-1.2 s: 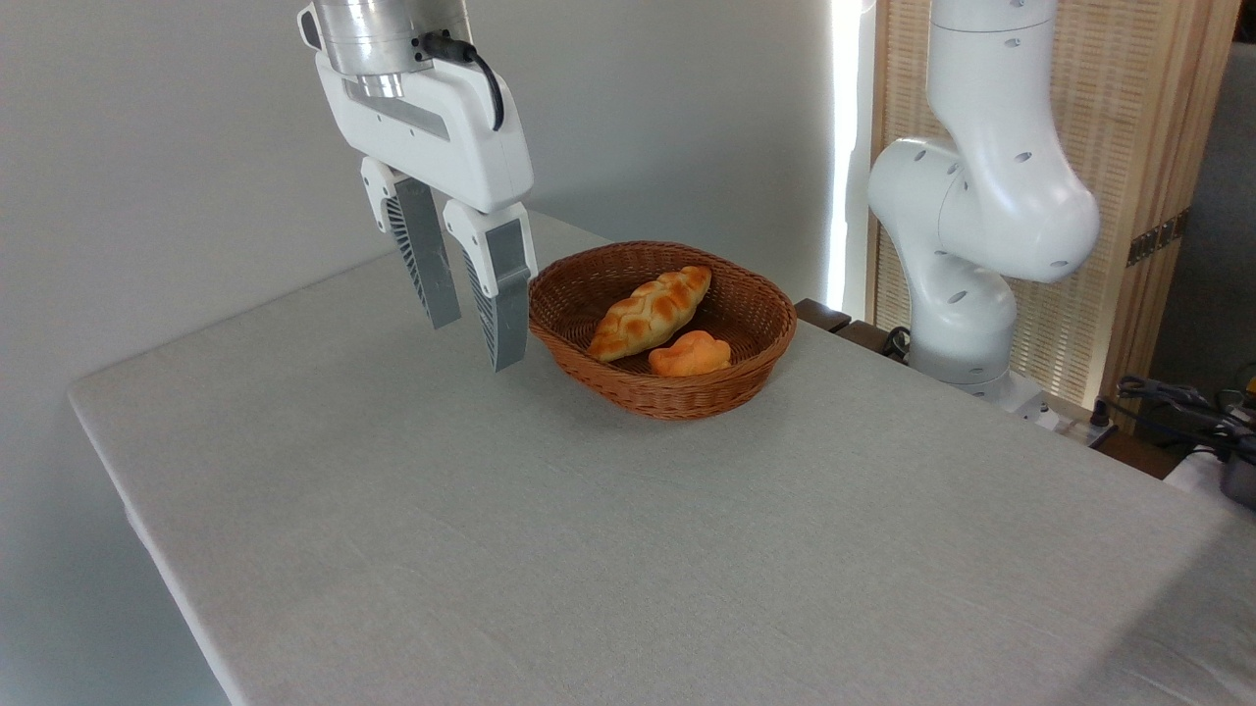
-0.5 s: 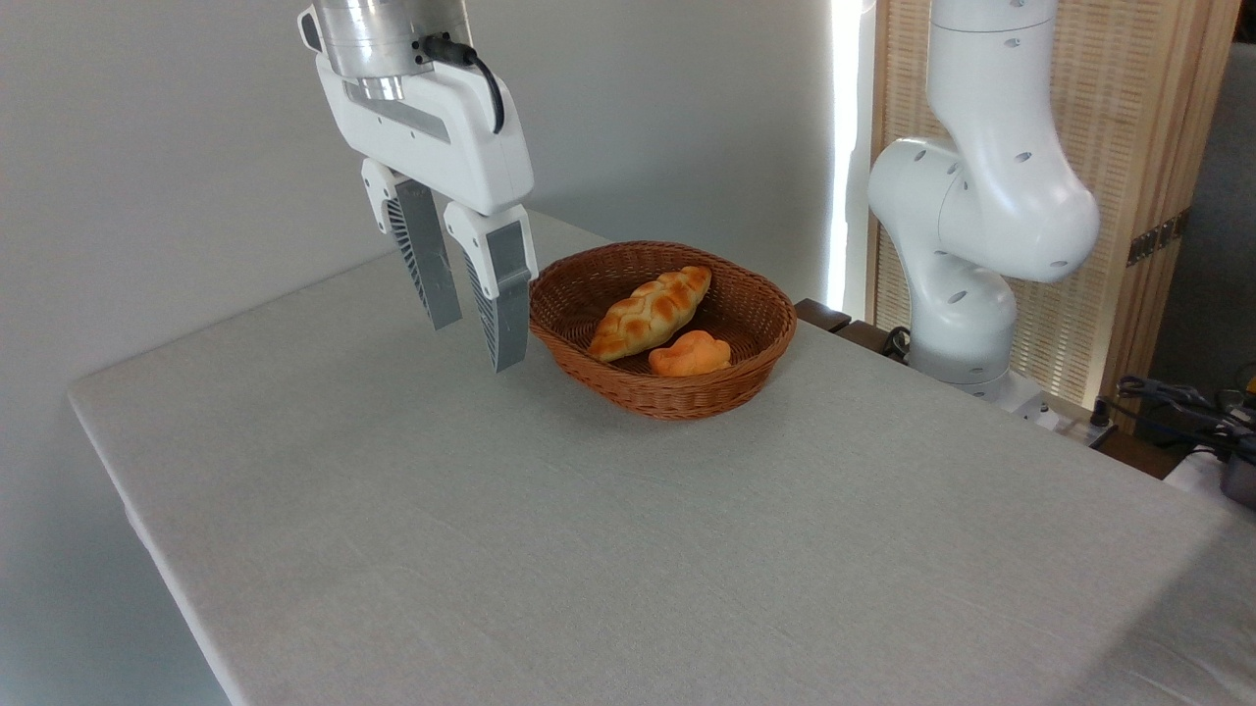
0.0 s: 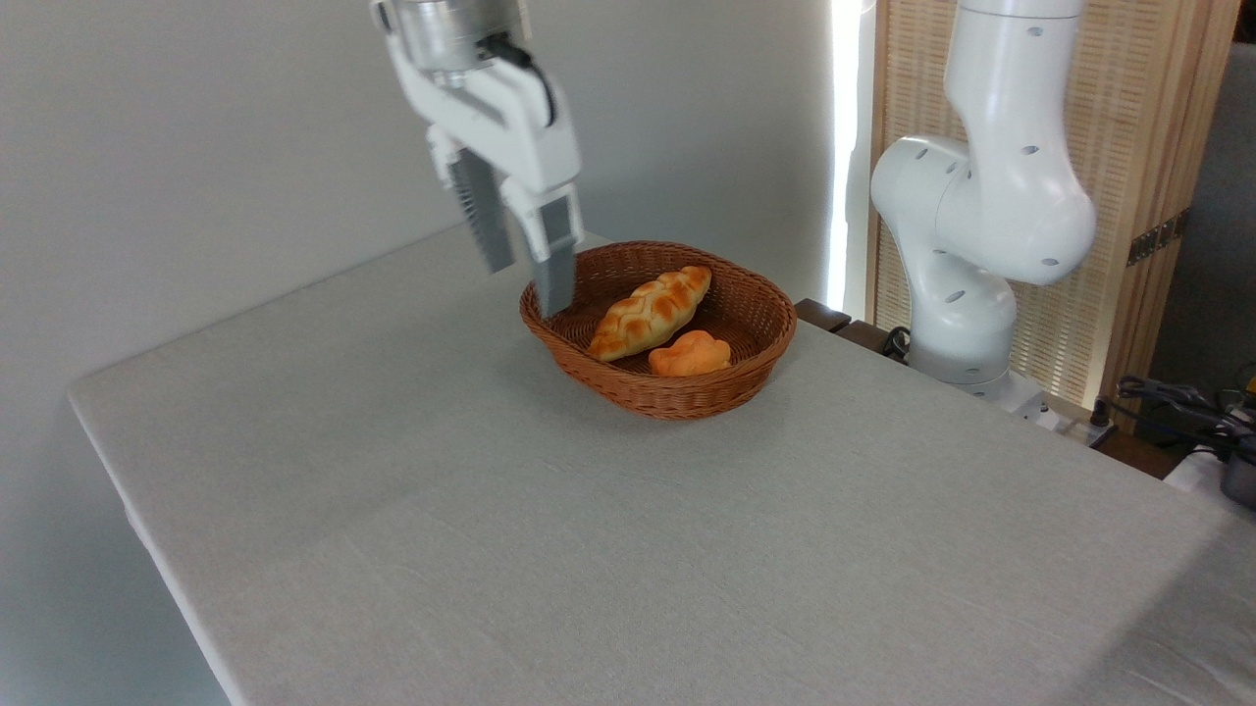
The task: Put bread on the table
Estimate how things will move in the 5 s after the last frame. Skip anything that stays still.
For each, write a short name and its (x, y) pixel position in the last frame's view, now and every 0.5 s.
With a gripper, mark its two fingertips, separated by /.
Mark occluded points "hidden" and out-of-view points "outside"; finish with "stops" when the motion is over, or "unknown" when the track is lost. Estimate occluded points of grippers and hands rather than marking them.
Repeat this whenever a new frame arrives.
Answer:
braided bread loaf: (650, 314) (650, 314) (650, 314) (646, 314) (648, 314) (587, 235) (452, 330) (402, 414) (413, 456) stops
robot gripper: (502, 267)/(557, 312) (622, 222)/(669, 265) (628, 284)/(671, 318) (636, 300)/(677, 339) (642, 302)/(661, 322) (587, 225)/(606, 241) (453, 318)/(474, 338) (385, 372)/(415, 406) (378, 358)/(420, 411) (392, 331)/(438, 379) (425, 307)/(480, 352)

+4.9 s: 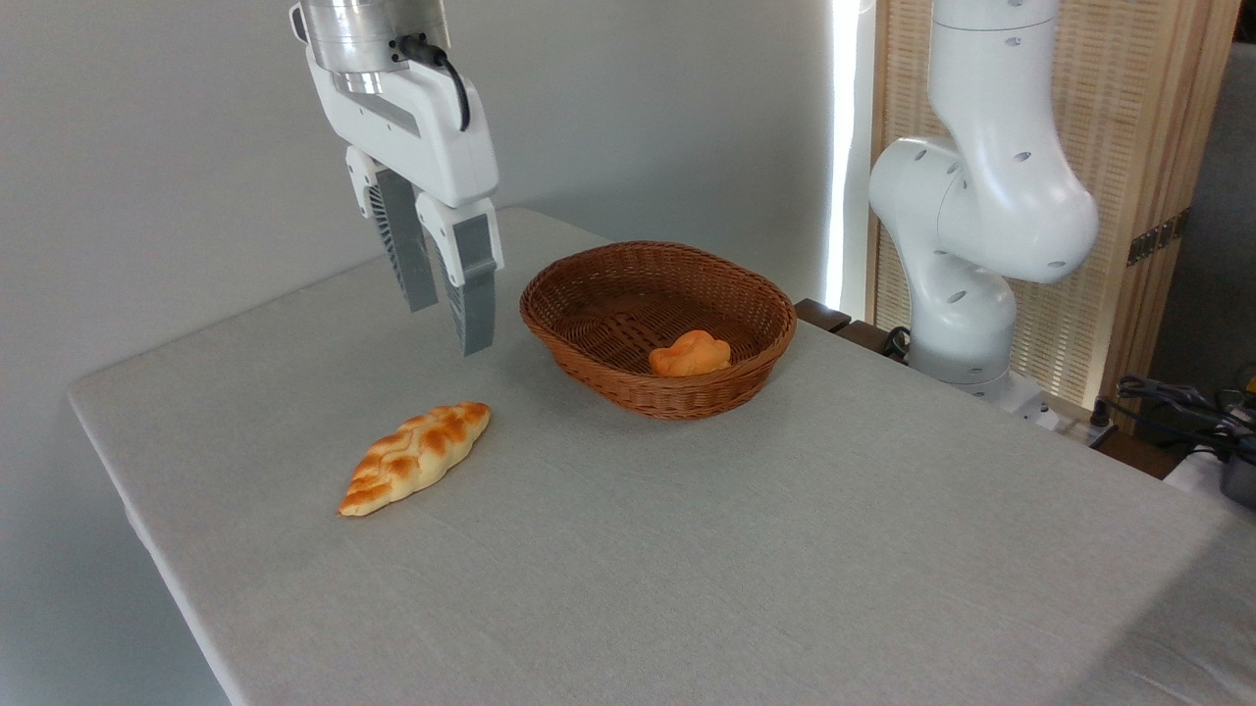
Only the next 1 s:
robot gripper: (422, 306)/(477, 351) (436, 311)/(493, 355) (450, 317)/(509, 360)

